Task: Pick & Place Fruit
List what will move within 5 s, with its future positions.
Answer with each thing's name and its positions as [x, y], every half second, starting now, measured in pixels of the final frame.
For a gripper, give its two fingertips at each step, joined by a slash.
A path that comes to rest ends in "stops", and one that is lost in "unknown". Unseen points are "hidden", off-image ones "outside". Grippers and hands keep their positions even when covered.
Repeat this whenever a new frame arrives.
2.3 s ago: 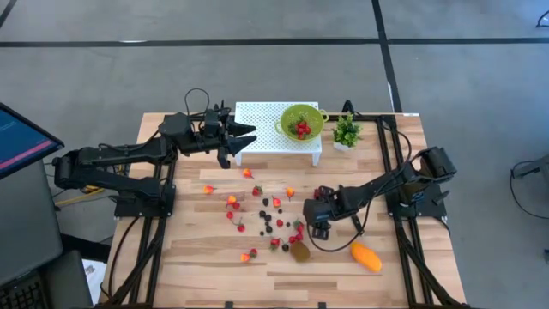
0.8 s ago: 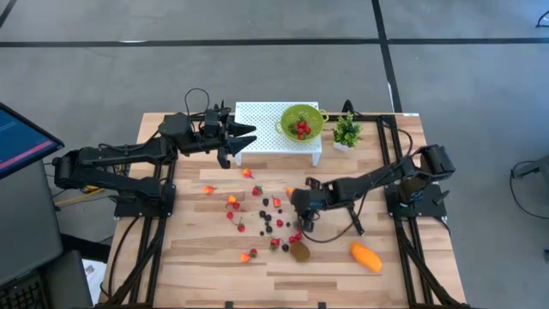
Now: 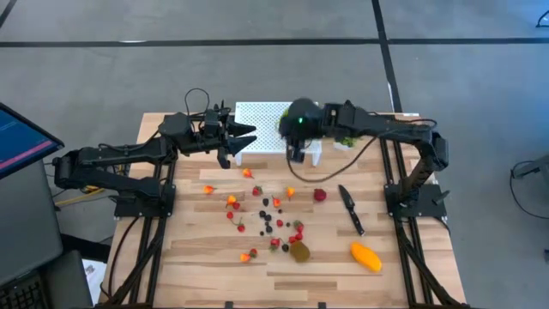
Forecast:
robot's right gripper: [282, 137]/[283, 130] [308, 122]/[310, 117] [310, 123]/[312, 117] [307, 122]/[310, 114] [303, 130]/[306, 122] [308, 170]/[310, 163] [315, 179]/[319, 170] [316, 193]/[323, 180] [312, 197]/[319, 185] [312, 196]/[320, 184] [312, 200]/[320, 189]

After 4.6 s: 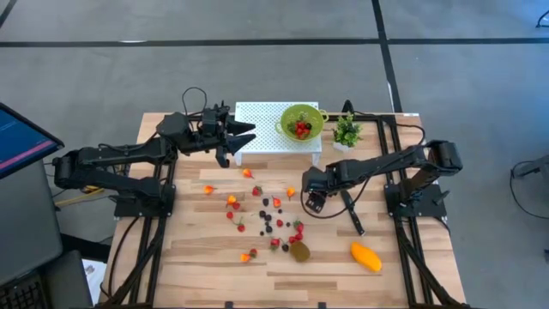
large dark red berry: hidden hidden hidden hidden hidden hidden [287, 187] [283, 160] [295, 124] [312, 106] [310, 113]
robot's right gripper: [314, 196]/[322, 185] [315, 201]/[322, 190] [316, 202]/[324, 192] [312, 202]/[320, 191] [313, 200]/[320, 192] [313, 200]/[319, 192] [291, 195]/[296, 188] [272, 169]/[275, 159] [292, 127]/[297, 117] [307, 116]/[313, 107] [305, 119]/[311, 111]

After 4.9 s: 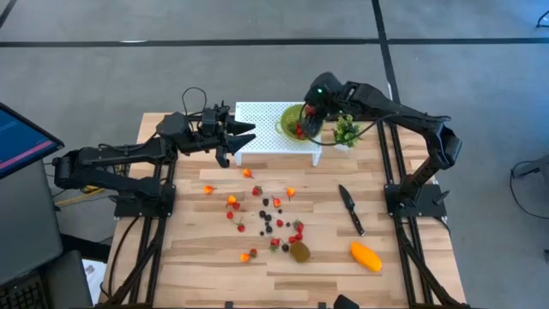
large dark red berry: [311, 111] [308, 123] hidden hidden [307, 125] stops
robot's right gripper: [305, 118]/[311, 111] [304, 120]/[312, 110] [293, 146]/[297, 136] [288, 191]/[289, 182] [294, 214]/[297, 203] [296, 227]/[301, 214] [293, 233]/[300, 221] [297, 228]/[304, 216] [303, 229]/[309, 218] [305, 226]/[309, 218] [306, 224]/[308, 219]

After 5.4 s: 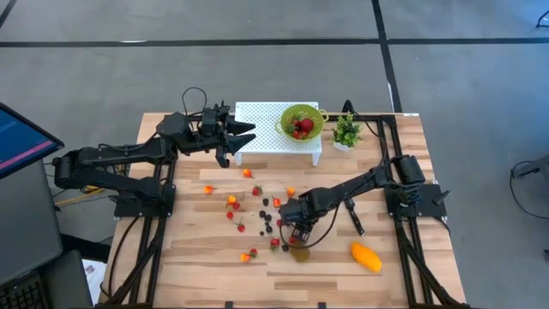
robot's right gripper: [305, 225]/[308, 218] [301, 225]/[307, 213] [299, 219]/[305, 210] [298, 218]/[303, 210] [300, 217]/[304, 211] [301, 217]/[305, 211] [293, 213]/[296, 207] [290, 198]/[292, 191] [289, 175]/[291, 167] [303, 135]/[308, 127] [302, 117]/[306, 109]

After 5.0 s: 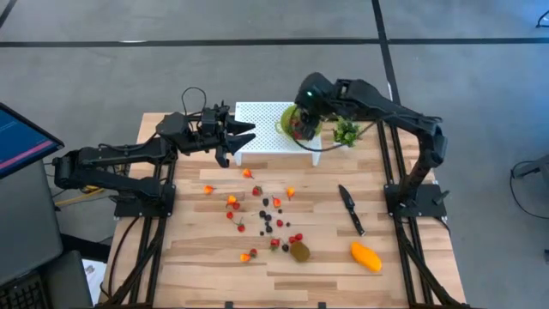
robot's right gripper: [302, 117]/[306, 109] [302, 117]/[306, 111] [303, 118]/[309, 109] [313, 144]/[317, 134] [311, 188]/[313, 178] [307, 221]/[307, 212] [300, 239]/[307, 225] [287, 240]/[297, 224] [286, 241]/[294, 224] [290, 246]/[297, 230] [291, 248]/[296, 232]

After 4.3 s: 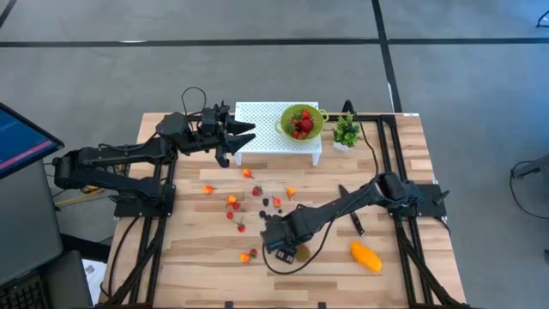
brown kiwi: [300, 252] [302, 252] [305, 252] [307, 251] [310, 251] stops
robot's right gripper: [288, 243]/[295, 226] [291, 248]/[296, 232] [292, 247]/[295, 230] [293, 248]/[295, 233] [299, 243]/[300, 231] [300, 239]/[300, 234] [301, 242]/[301, 235] [299, 247]/[300, 233] [297, 242]/[297, 230] [292, 241]/[292, 229] [291, 242]/[290, 229]

